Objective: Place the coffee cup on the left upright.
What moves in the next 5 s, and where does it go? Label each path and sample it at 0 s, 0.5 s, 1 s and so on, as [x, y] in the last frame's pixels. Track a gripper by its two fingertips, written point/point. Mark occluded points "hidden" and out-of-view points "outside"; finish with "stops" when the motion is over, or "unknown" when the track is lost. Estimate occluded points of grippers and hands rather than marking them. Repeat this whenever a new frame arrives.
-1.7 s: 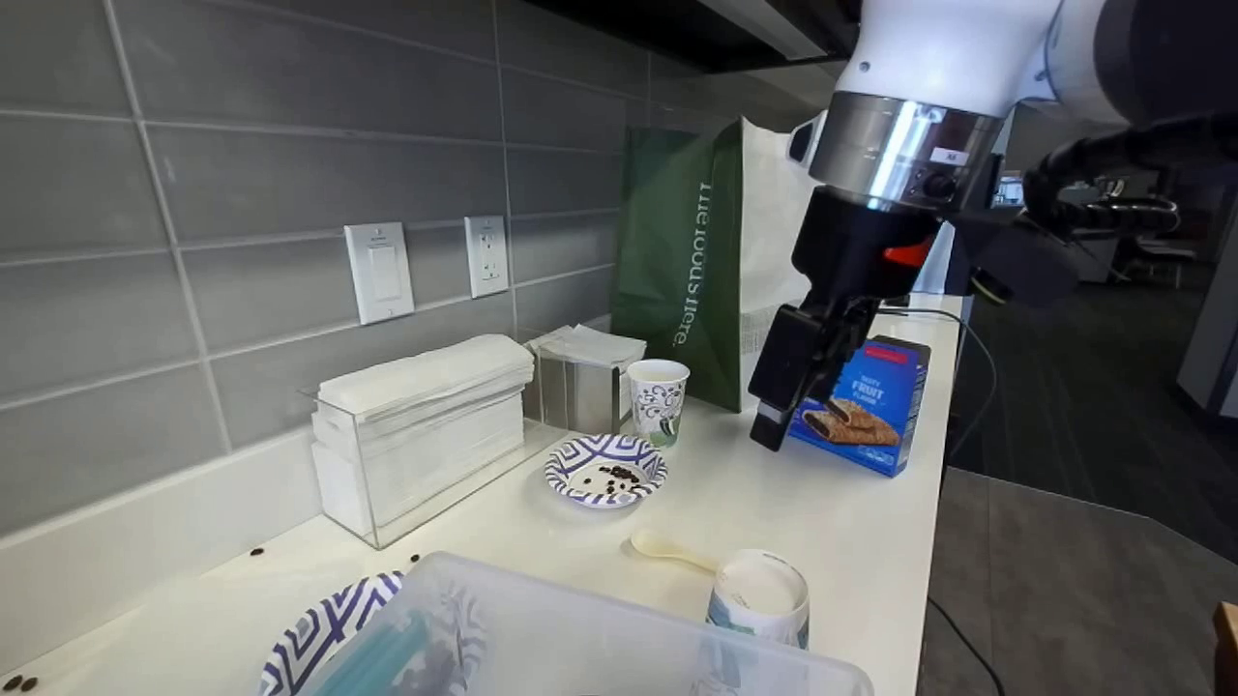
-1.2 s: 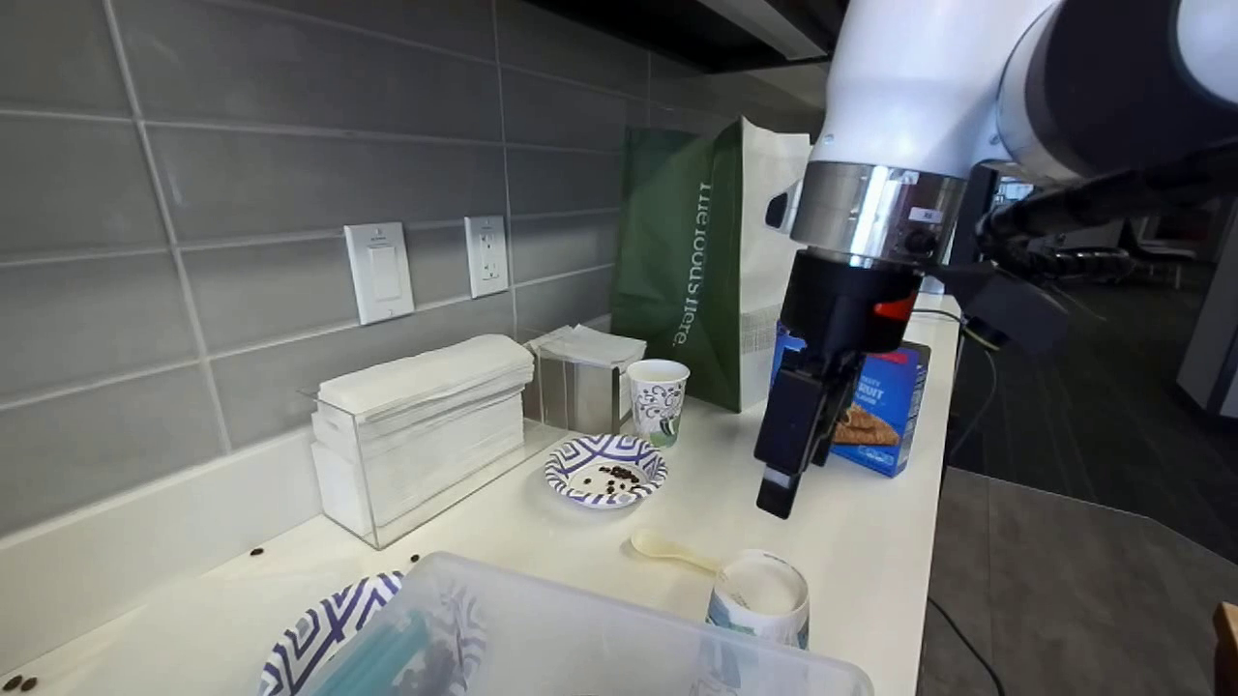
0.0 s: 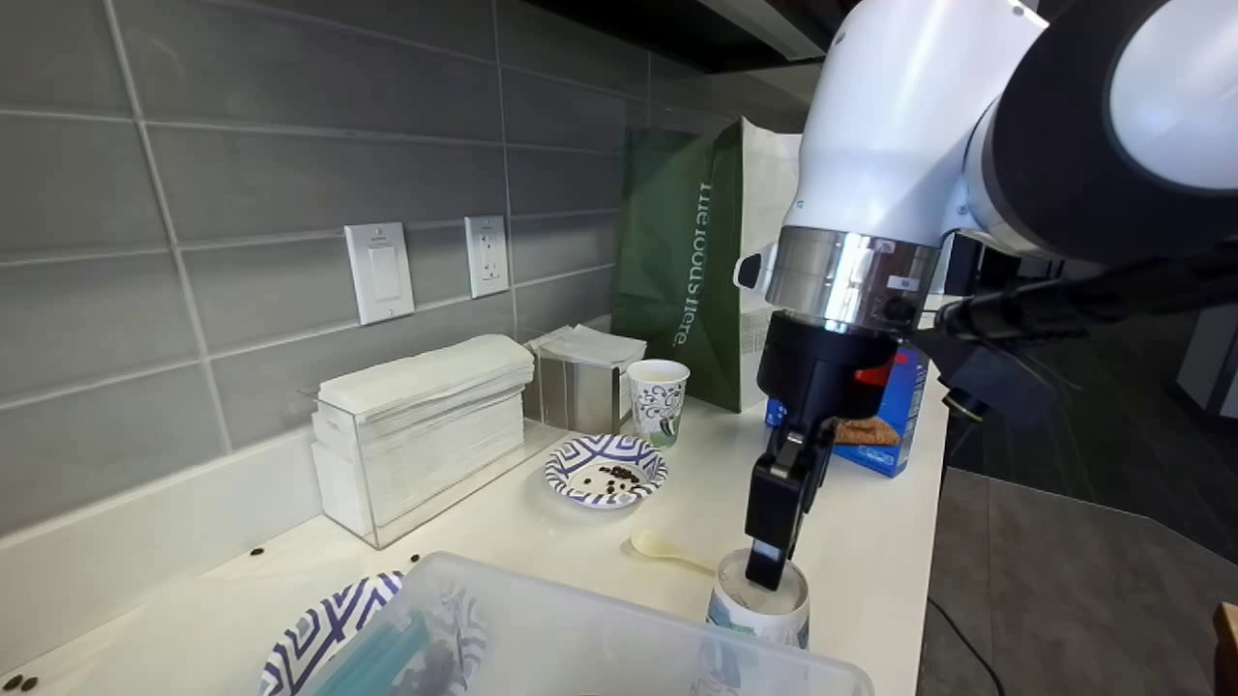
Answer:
patterned paper coffee cup: [752, 646] [731, 608] [726, 500] [751, 437] [766, 406] [777, 442] [773, 457] [766, 464] [746, 460] [723, 456] [711, 455]
gripper: [774, 554]/[762, 581] [760, 544]/[760, 545] [752, 422]/[751, 423] [772, 374]/[771, 375] [780, 356]/[780, 358] [785, 408]/[785, 409] [781, 401]/[767, 440] [789, 380]/[750, 439] [816, 387]/[776, 422] [801, 378]/[774, 390] [796, 376]/[773, 388]

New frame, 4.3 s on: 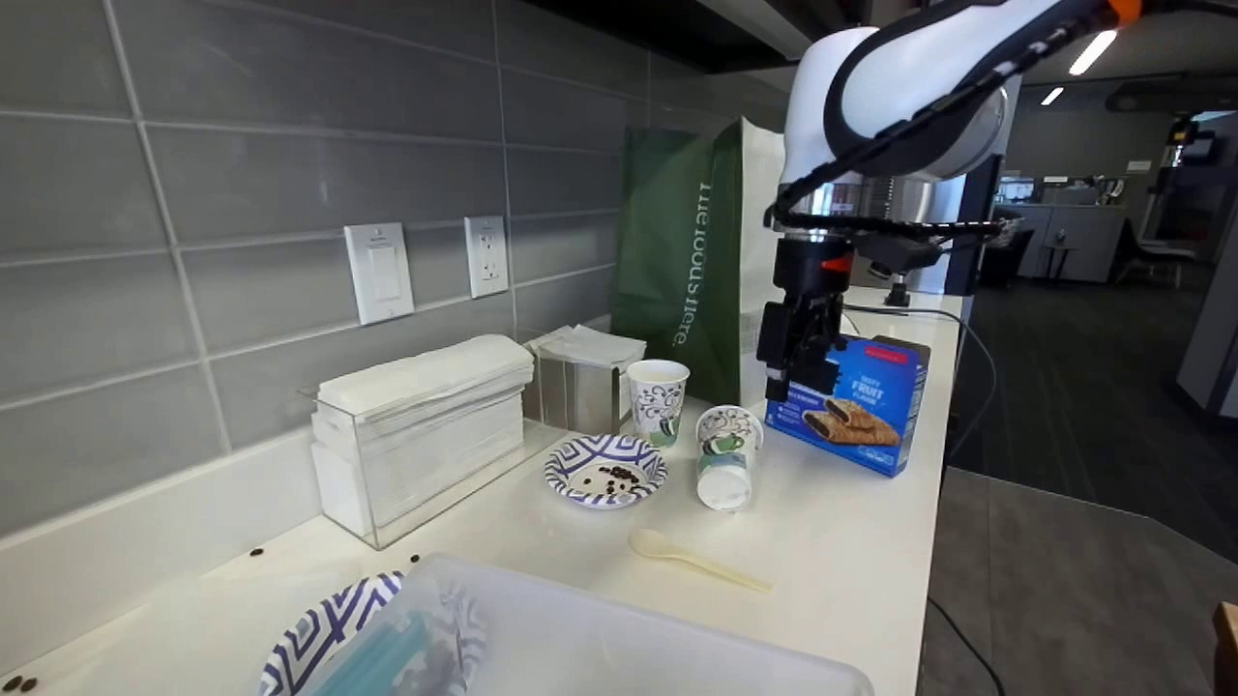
patterned paper coffee cup: [727, 456] [715, 455] [706, 454] [702, 454] [698, 454] [716, 456] [716, 453] [716, 428] [699, 404] [648, 431] [606, 497]
gripper: [810, 383]/[779, 401] [800, 377]/[774, 389] [783, 379]/[772, 395] [747, 402]/[745, 416] [723, 415]/[721, 423] [711, 422]/[709, 428] [706, 436]/[706, 439] [707, 415]/[707, 415] [716, 384]/[715, 385] [646, 412]/[647, 414] [620, 500]/[623, 504]

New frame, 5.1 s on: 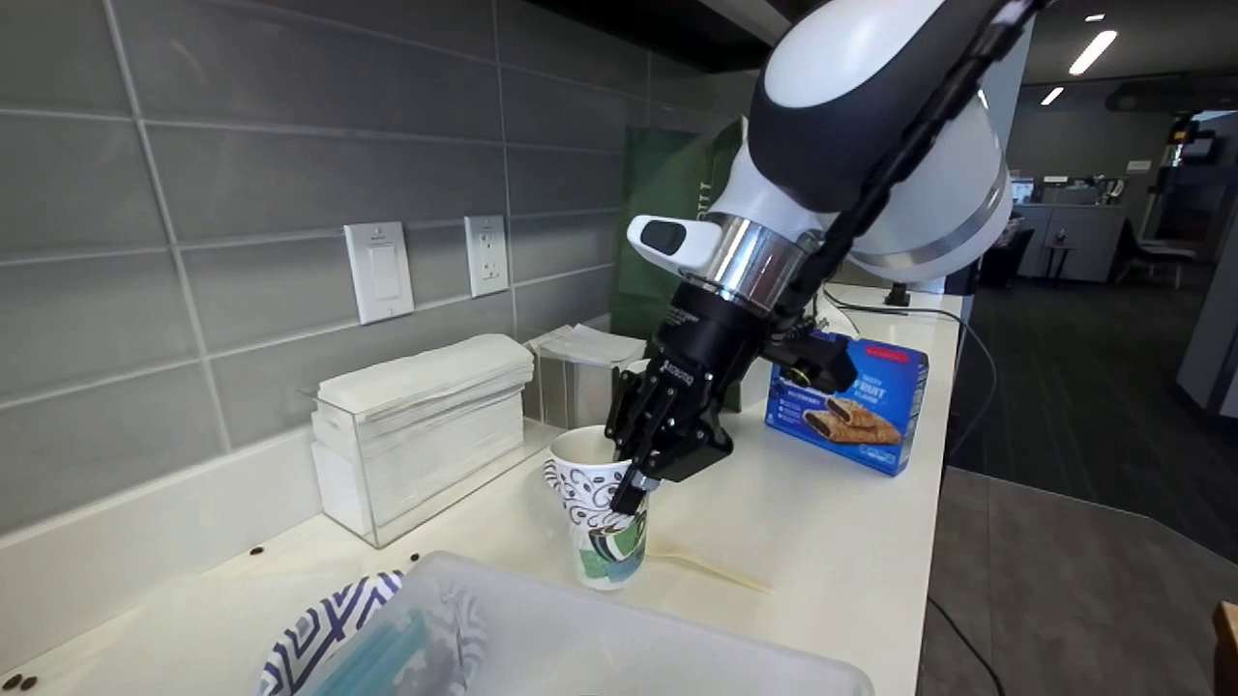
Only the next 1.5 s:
patterned paper coffee cup: [602, 507] [598, 539] [597, 556] [598, 557]
gripper: [618, 507]/[621, 511] [618, 530]/[633, 546] [607, 466]/[654, 516] [685, 342]/[723, 385]

